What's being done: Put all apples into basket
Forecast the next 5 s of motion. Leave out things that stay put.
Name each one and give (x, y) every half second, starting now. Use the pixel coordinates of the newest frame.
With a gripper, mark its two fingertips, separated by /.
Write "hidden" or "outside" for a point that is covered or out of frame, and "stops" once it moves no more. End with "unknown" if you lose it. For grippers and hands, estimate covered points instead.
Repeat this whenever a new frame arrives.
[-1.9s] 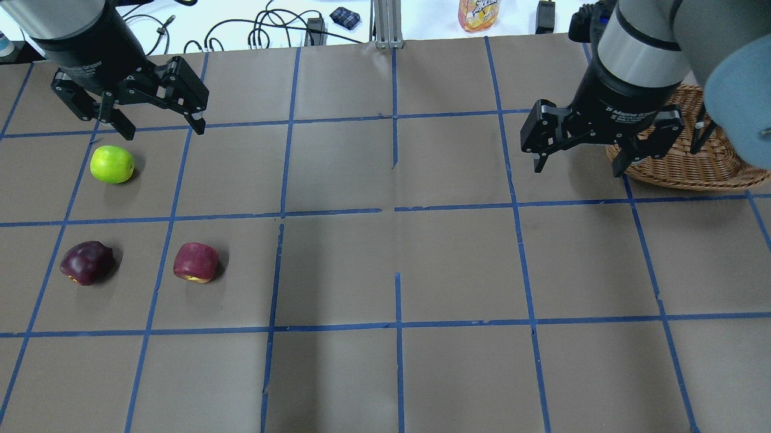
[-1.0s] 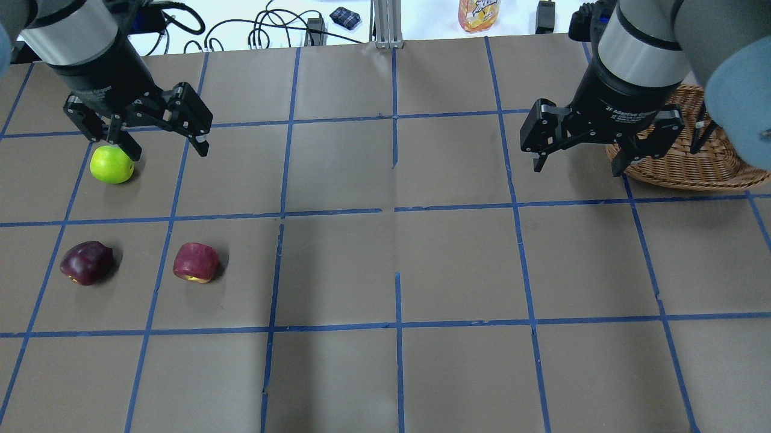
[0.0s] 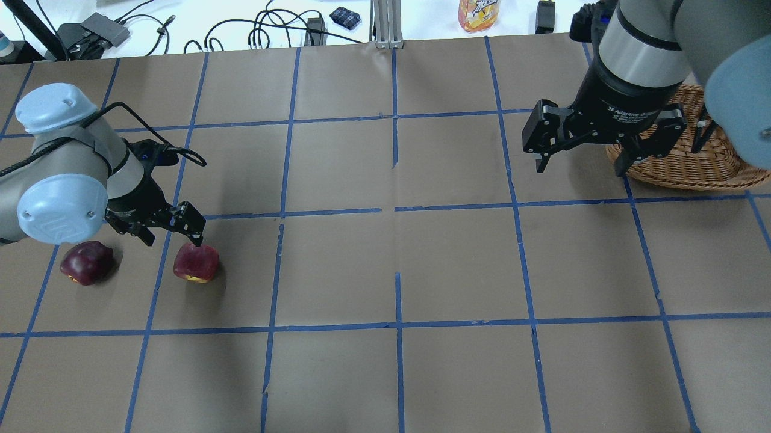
red apple: (196, 262) (196, 262) (192, 262) (214, 241) (313, 200) (375, 196) (414, 195) (428, 189) stops
robot's left gripper: (158, 246)/(202, 246) (174, 261)/(215, 261) (180, 254)/(217, 255) (195, 230)/(229, 228) (304, 194)/(338, 187) (386, 182)/(420, 176) (396, 190)/(430, 185) (361, 158)/(404, 150) (202, 167)/(249, 161) (91, 212)/(137, 209) (53, 244)/(93, 246)
robot's right gripper: (542, 167)/(614, 171) (542, 167)/(614, 171) (542, 168)/(614, 171) (542, 173)/(613, 177) (542, 177)/(613, 181) (543, 173)/(614, 177) (543, 171)/(613, 176) (539, 165)/(604, 170) (496, 140)/(551, 147) (427, 154)/(473, 155) (418, 176)/(460, 175)

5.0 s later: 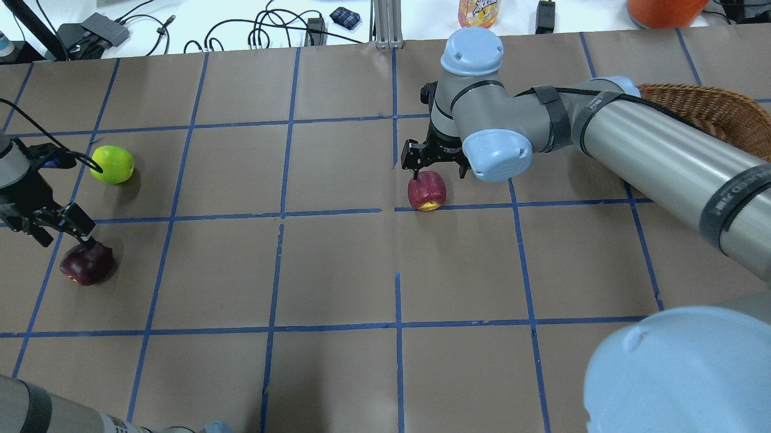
red apple: (428, 190) (429, 191) (430, 191) (450, 181) (540, 134) (658, 118) (740, 129) (758, 141) (738, 132) stops
dark purple apple: (88, 262) (88, 260) (88, 258) (116, 247) (241, 198) (348, 171) (390, 176) (400, 179) stops
robot's left gripper: (53, 244)/(93, 246) (67, 266)/(105, 269) (74, 265)/(108, 270) (109, 233)/(144, 239) (227, 198)/(264, 196) (339, 173)/(376, 166) (375, 181)/(411, 178) (375, 178)/(416, 172) (283, 146)/(328, 142) (158, 137)/(204, 136) (100, 146)/(145, 152)
robot's right gripper: (418, 176)/(460, 175) (411, 180)/(453, 180) (411, 188)/(451, 188) (413, 183)/(448, 183) (487, 129)/(528, 131) (640, 111)/(683, 108) (721, 124)/(763, 118) (747, 139)/outside (736, 132)/outside (649, 106)/(698, 99) (496, 103)/(543, 109)

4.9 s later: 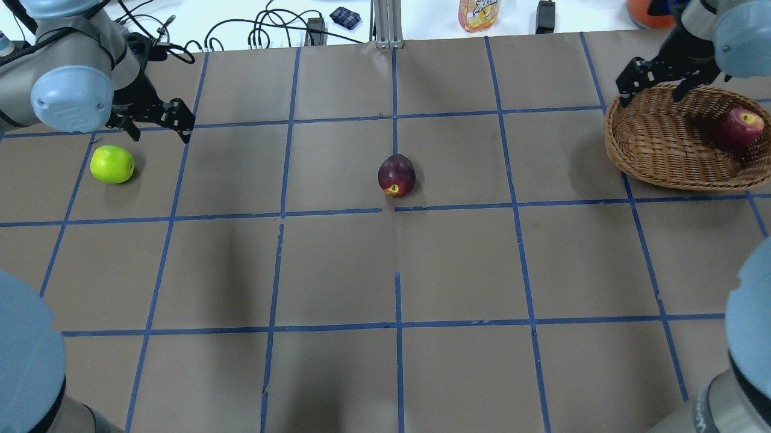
dark purple apple: (398, 177) (398, 177) (398, 177) (398, 177) (398, 176) (407, 163) (479, 131) (623, 122) (705, 135) (715, 144) (711, 151)
green apple: (112, 165) (112, 165) (112, 165) (112, 165) (111, 165) (110, 162) (143, 148) (252, 138) (357, 151) (406, 173) (410, 182)
robot's left gripper: (107, 144)/(153, 149) (96, 144)/(140, 152) (91, 152)/(134, 160) (91, 157)/(133, 165) (91, 162)/(133, 170) (94, 162)/(129, 170) (117, 146)/(152, 155) (233, 132)/(268, 137) (355, 148)/(391, 148) (393, 178)/(428, 178) (392, 194)/(426, 193)
robot's right gripper: (537, 99)/(584, 102) (429, 124)/(474, 132) (390, 152)/(431, 161) (379, 163)/(419, 175) (379, 172)/(418, 184) (384, 167)/(418, 177) (449, 127)/(488, 137) (615, 115)/(658, 117) (690, 135)/(733, 131) (698, 146)/(739, 140) (694, 138)/(741, 131)

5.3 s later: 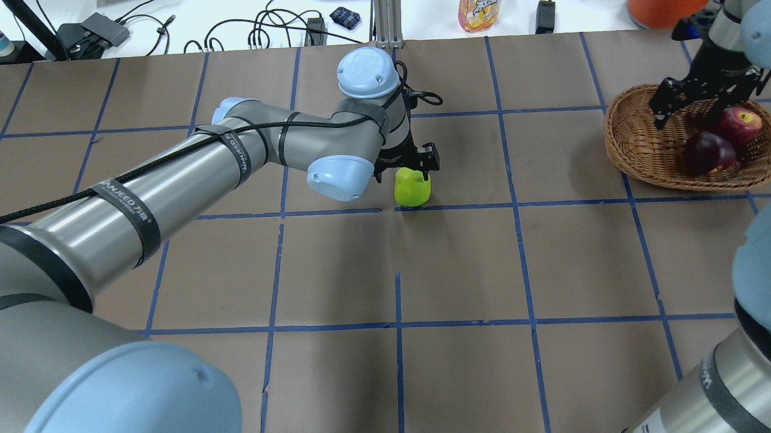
green apple: (412, 186) (416, 190) (418, 193) (418, 191) (418, 191) (418, 191) (418, 191) (434, 171) (496, 131) (616, 119) (677, 117)
robot's left gripper: (381, 179)/(424, 177) (309, 133)/(356, 130) (203, 104)/(259, 108) (178, 127)/(237, 130) (165, 134)/(226, 135) stops
robot's right gripper: (660, 126)/(708, 120) (565, 111)/(613, 111) (451, 119)/(497, 128) (403, 147)/(446, 153) (401, 166)/(442, 171) (400, 184)/(442, 189) (401, 190)/(441, 194) (404, 179)/(438, 183) (483, 118)/(521, 125) (623, 106)/(663, 108) (664, 118)/(705, 117)

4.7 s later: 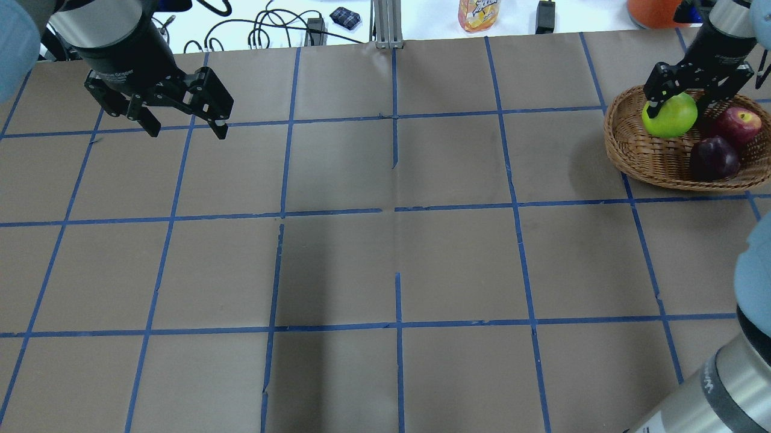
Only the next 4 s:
green apple: (670, 114) (683, 118) (695, 115) stops
robot's right gripper: (651, 113)/(691, 114) (664, 118)/(712, 117) (691, 106)/(747, 105) (719, 100)/outside (600, 127)/(677, 125) (542, 166)/(613, 164) (531, 170)/(600, 173) (553, 165)/(624, 171) (555, 165)/(626, 171)

